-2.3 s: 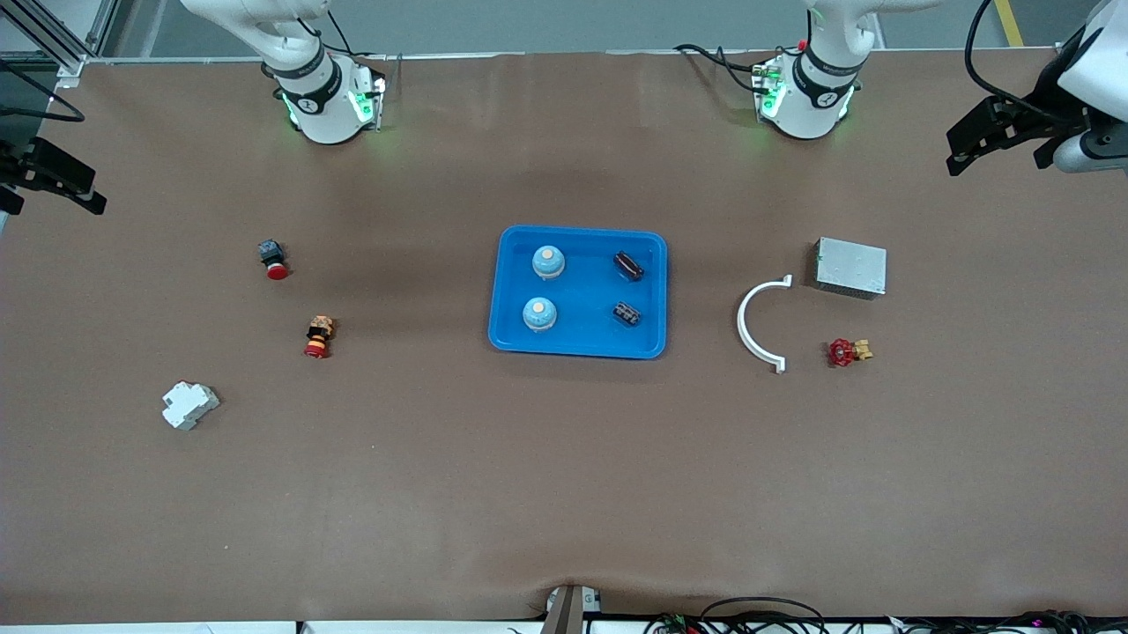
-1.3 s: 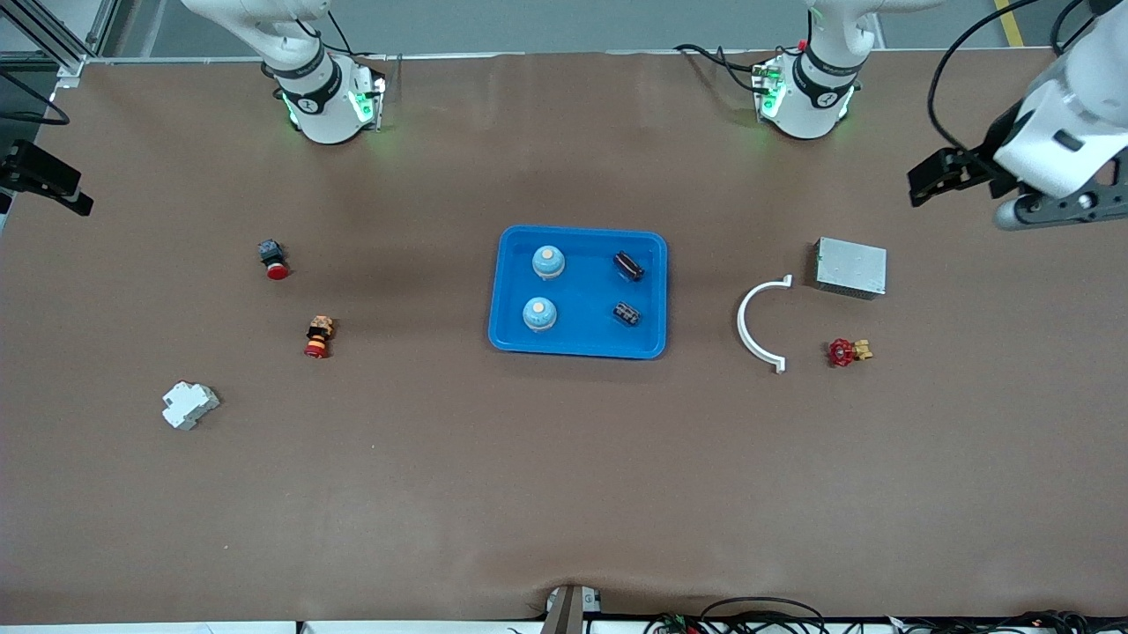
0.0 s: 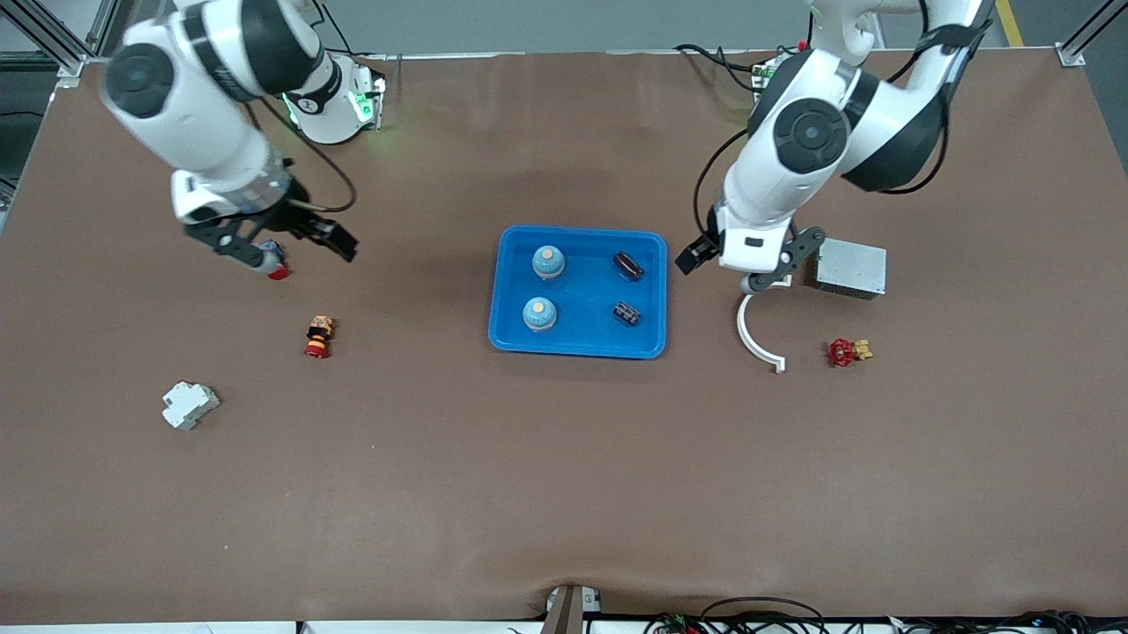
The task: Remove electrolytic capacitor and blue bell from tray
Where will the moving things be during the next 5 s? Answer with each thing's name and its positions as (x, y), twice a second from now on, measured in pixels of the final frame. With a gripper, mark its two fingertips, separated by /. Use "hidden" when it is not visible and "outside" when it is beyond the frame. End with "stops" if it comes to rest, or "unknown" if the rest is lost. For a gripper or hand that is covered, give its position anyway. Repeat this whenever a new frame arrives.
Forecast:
blue bell: (539, 313) (539, 313) (539, 313) (539, 313) (539, 313) (539, 313) (539, 313) hidden hidden hidden (340, 324)
robot's left gripper: (688, 267)/(729, 235) (633, 279)/(662, 246) (609, 277)/(633, 247) (612, 279)/(634, 249) (623, 275)/(631, 264) (647, 292)/(654, 280) (738, 317)/(746, 304) (787, 326)/(795, 313) (791, 329)/(800, 318) (796, 338)/(807, 321) (787, 347)/(813, 310)
robot's right gripper: (308, 235)/(354, 256) (414, 224)/(454, 248) (481, 240)/(517, 268) (516, 273)/(549, 303) (523, 289)/(555, 318) (523, 293)/(555, 321) (522, 299)/(553, 328) (530, 307)/(551, 326) (530, 296)/(552, 316) (461, 287)/(492, 302) (328, 323)/(364, 330)

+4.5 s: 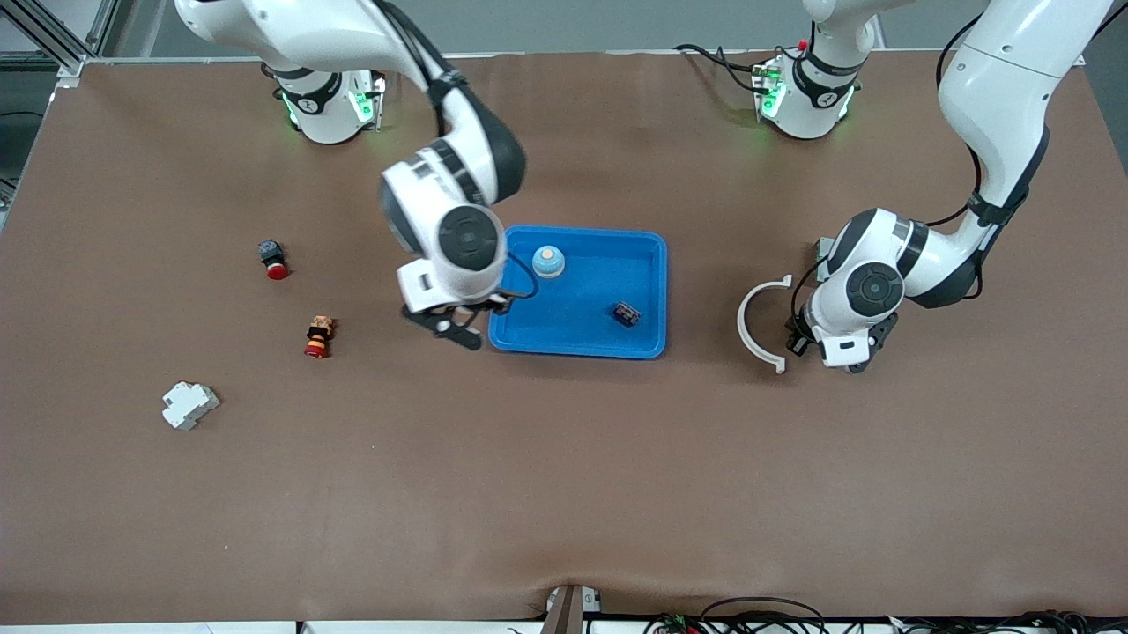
blue bell: hidden (339, 324) (266, 359) (249, 361) (253, 358) (258, 355) stops
robot's left gripper: (795, 339)/(807, 321) (786, 347)/(813, 310) (743, 341)/(768, 300) (672, 334)/(694, 292) (639, 338)/(658, 296) (625, 332)/(646, 293) (621, 322)/(635, 298) (627, 326)/(635, 312) (681, 336)/(690, 321) (777, 340)/(789, 325) (853, 338)/(867, 325)
robot's right gripper: (454, 289)/(485, 304) (322, 324)/(358, 331) (249, 362)/(284, 362) (229, 366)/(262, 363) (234, 355)/(265, 354) (243, 357)/(272, 357) (238, 357)/(276, 358) (228, 367)/(273, 363) (217, 355)/(265, 354) (306, 310)/(354, 323) (409, 262)/(454, 283)

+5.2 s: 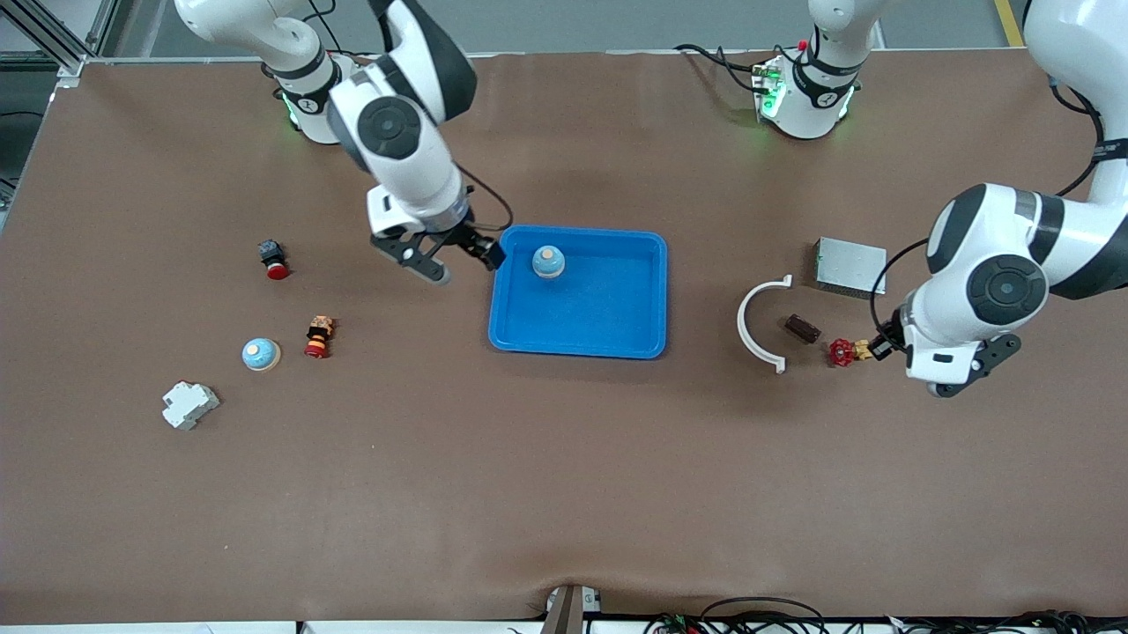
blue bell: (548, 262) (548, 262) (548, 262) (548, 262) (548, 262) (548, 262) (548, 262) (543, 260) (480, 280) (398, 320) (316, 363)
robot's left gripper: (884, 341)/(899, 330) (897, 352)/(913, 342) (918, 359)/(934, 350) (936, 361)/(953, 351) (954, 368)/(969, 358) (946, 383)/(959, 373) (952, 379)/(964, 369) (915, 382)/(927, 372) (907, 382)/(925, 368) (911, 396)/(950, 374) (927, 382)/(979, 361)
robot's right gripper: (450, 239)/(493, 263) (507, 231)/(545, 255) (520, 237)/(556, 260) (527, 242)/(561, 264) (527, 244)/(561, 267) (531, 246)/(565, 269) (540, 251)/(563, 266) (534, 249)/(557, 266) (470, 259)/(499, 274) (347, 323)/(380, 331) (262, 366)/(297, 369)

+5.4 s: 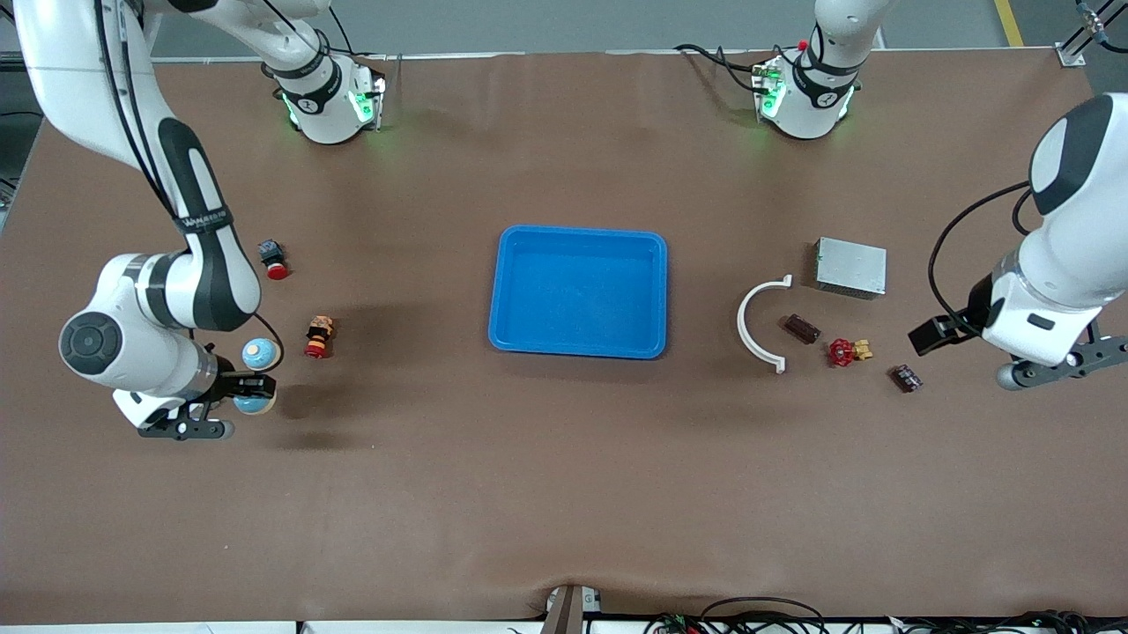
blue bell: (254, 396) (249, 406) (245, 415) (241, 423) stops
robot's left gripper: (922, 350)/(984, 332) (937, 322)/(1008, 313) (932, 301)/(1007, 293) (911, 286)/(988, 277) (947, 225)/(1025, 225) (938, 163)/(1017, 163) (936, 158)/(1013, 158) (932, 154)/(1008, 155) (922, 149)/(1002, 148) (938, 150)/(1018, 148) (949, 150)/(1029, 145)
robot's right gripper: (236, 392)/(269, 392) (232, 410)/(264, 409) (220, 416)/(252, 415) (222, 421)/(254, 421) (207, 426)/(253, 426) (212, 424)/(259, 423) (188, 391)/(240, 389) (157, 357)/(212, 355) (111, 298)/(172, 296) (93, 258)/(158, 259) (76, 237)/(145, 237)

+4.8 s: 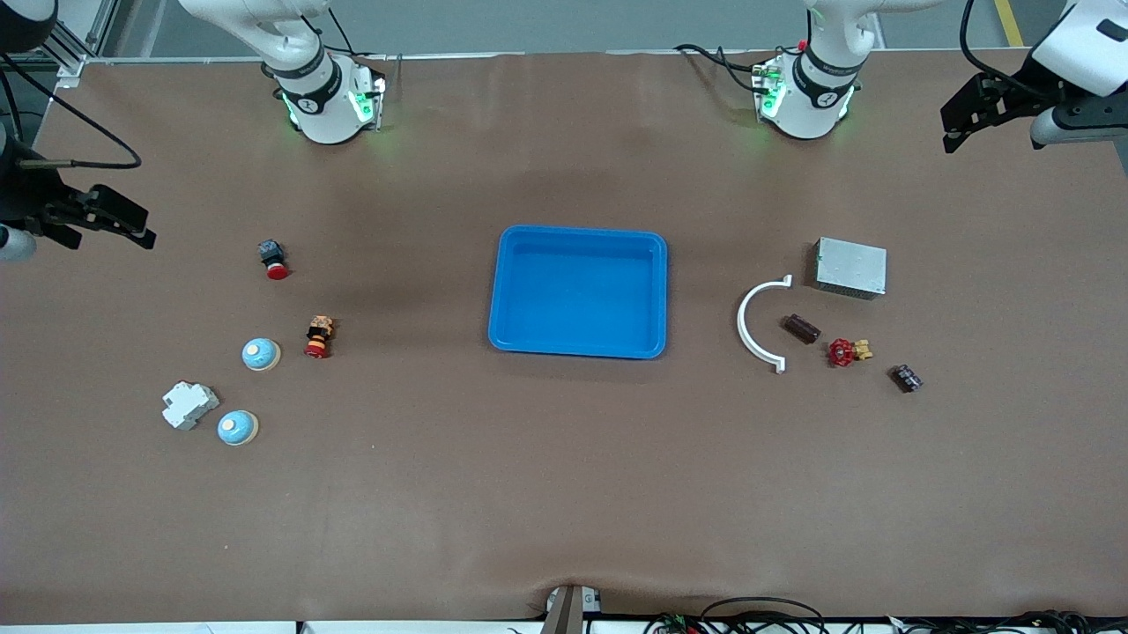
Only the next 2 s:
robot's right gripper: (83, 244)/(151, 243) (79, 228)/(148, 229) (72, 220)/(143, 220) (71, 217)/(142, 217) (66, 210)/(138, 211)

